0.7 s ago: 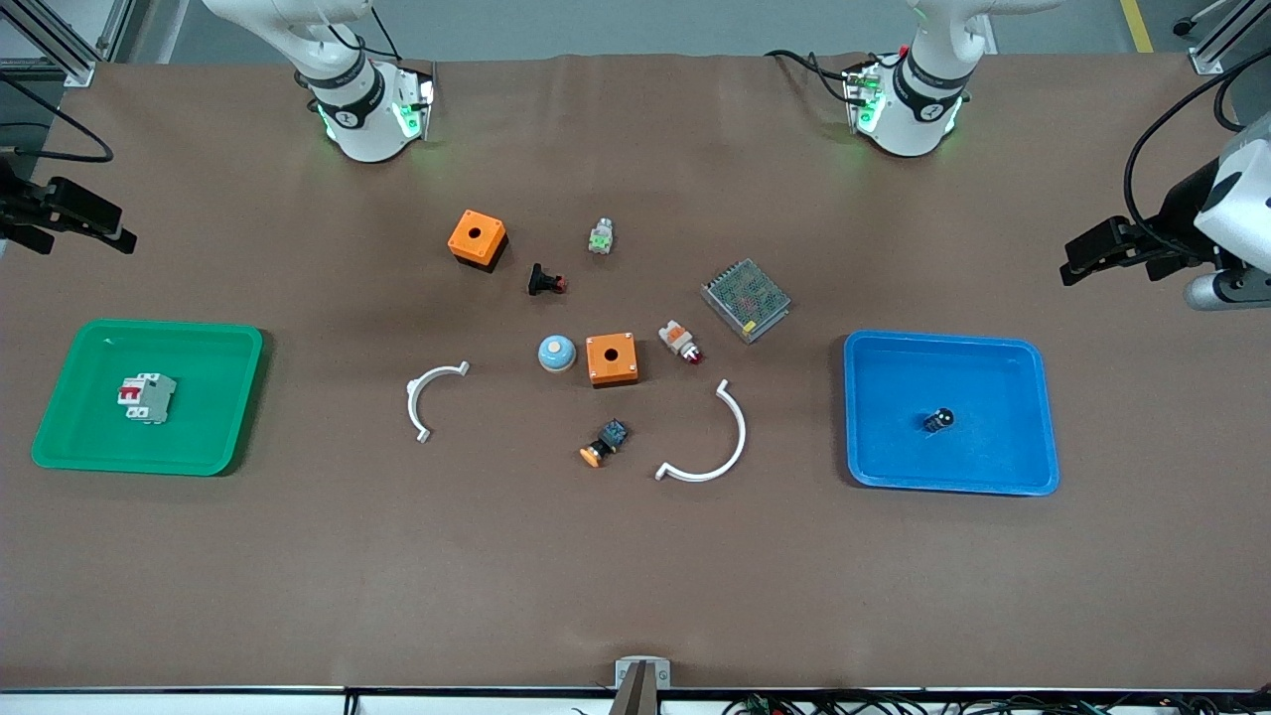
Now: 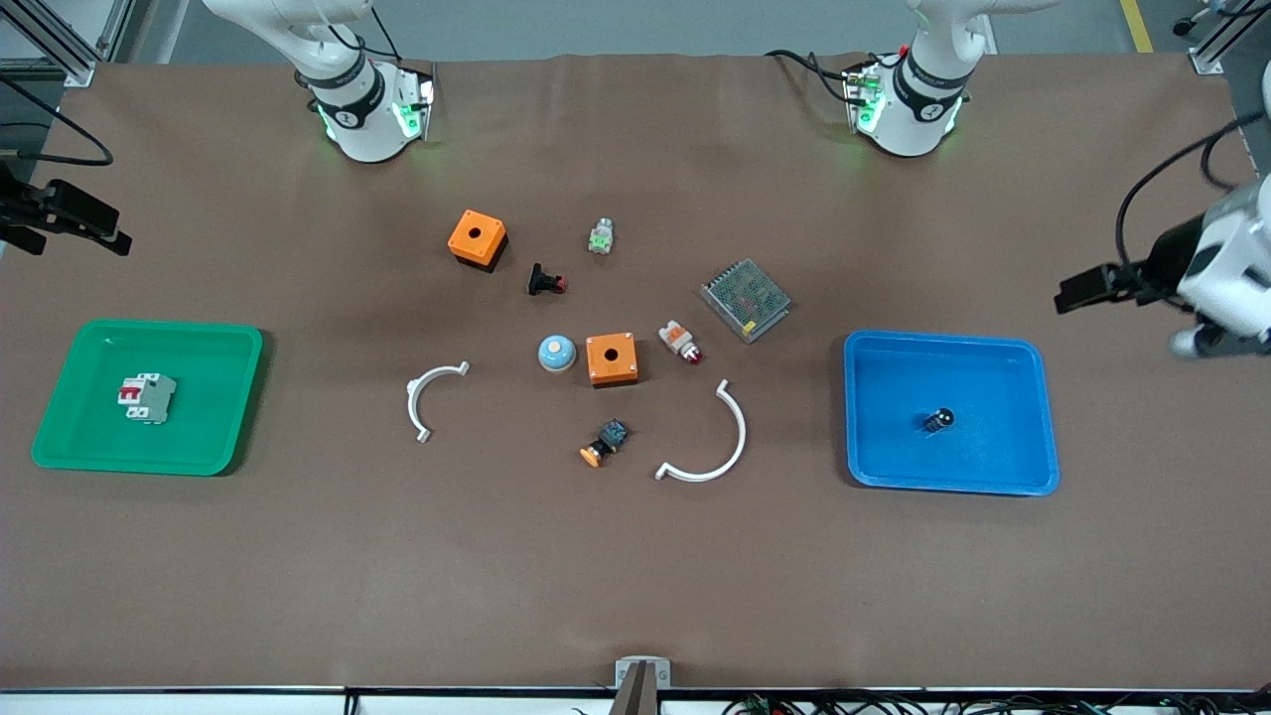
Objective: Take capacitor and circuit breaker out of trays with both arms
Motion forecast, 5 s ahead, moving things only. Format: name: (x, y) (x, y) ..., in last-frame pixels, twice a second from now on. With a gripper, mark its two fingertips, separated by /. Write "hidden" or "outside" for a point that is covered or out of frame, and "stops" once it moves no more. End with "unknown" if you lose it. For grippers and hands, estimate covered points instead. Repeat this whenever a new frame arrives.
white and red circuit breaker: (147, 397) (147, 397) (147, 397) (147, 397) (147, 397) (147, 397) (144, 399) (172, 402) (240, 404) (366, 411) (493, 419)
small black capacitor: (939, 419) (939, 419) (939, 419) (939, 419) (939, 419) (939, 419) (921, 416) (835, 414) (712, 417) (697, 421) (681, 425)
robot's left gripper: (1061, 305)/(1134, 297) (981, 410)/(1039, 402) (932, 428)/(986, 423) (917, 422)/(967, 418) (922, 417)/(956, 415) (930, 419)/(949, 418) (927, 425)/(946, 421) (826, 407)/(847, 402) (720, 421)/(739, 414) (698, 431)/(716, 424) (688, 425)/(707, 418)
robot's right gripper: (46, 247)/(125, 247) (40, 249)/(119, 250) (51, 345)/(119, 350) (47, 389)/(105, 388) (93, 409)/(148, 405) (117, 403)/(165, 400) (139, 405)/(162, 403) (117, 416)/(139, 412) (235, 411)/(259, 410) (420, 409)/(444, 412) (481, 420)/(503, 425)

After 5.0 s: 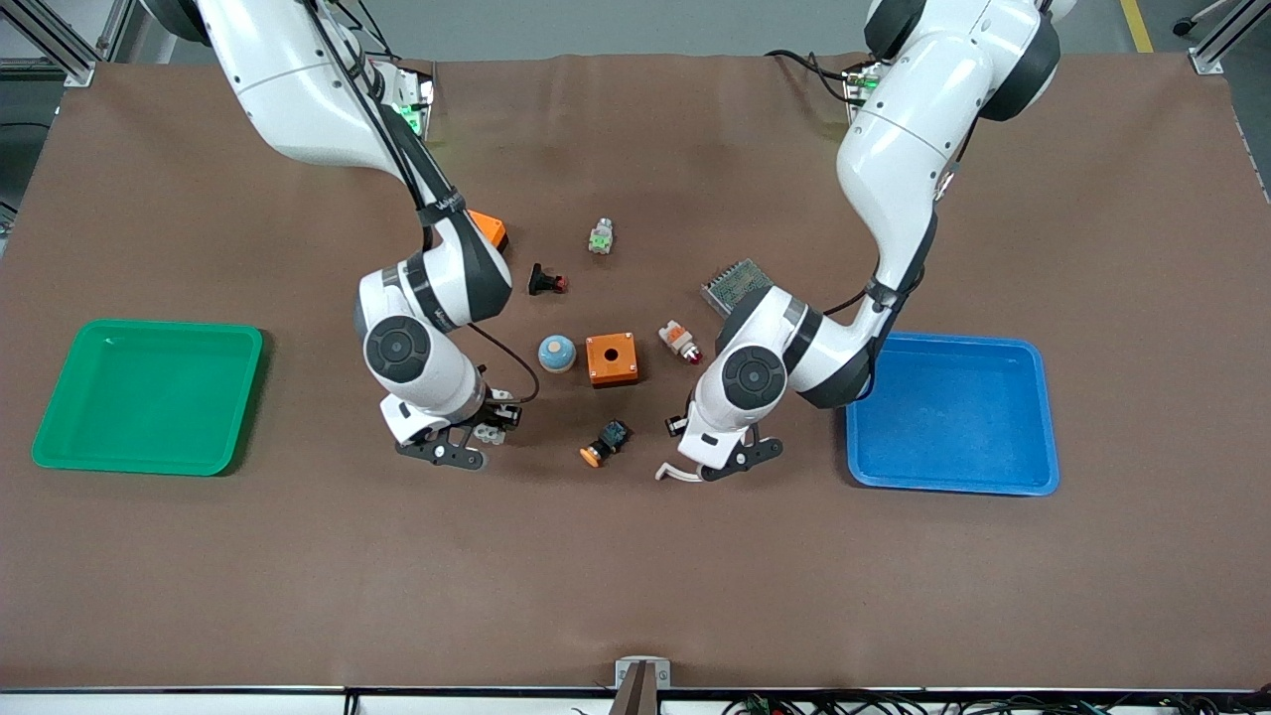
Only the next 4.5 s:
robot's left gripper: (688, 425)/(707, 418) (699, 450)/(751, 427) (845, 394)/(912, 381) (982, 341)/(1054, 333) (1071, 292)/(1149, 285) (1076, 293)/(1154, 286) (1078, 293)/(1156, 286) (1073, 292)/(1152, 286) (1078, 291)/(1158, 286) (1085, 291)/(1166, 285)
robot's right gripper: (481, 420)/(503, 425) (491, 429)/(512, 433) (462, 430)/(508, 438) (330, 402)/(389, 406) (166, 351)/(232, 355) (108, 328)/(176, 333) (99, 333)/(170, 336) (84, 306)/(157, 309) (46, 250)/(123, 252) (33, 249)/(112, 252)

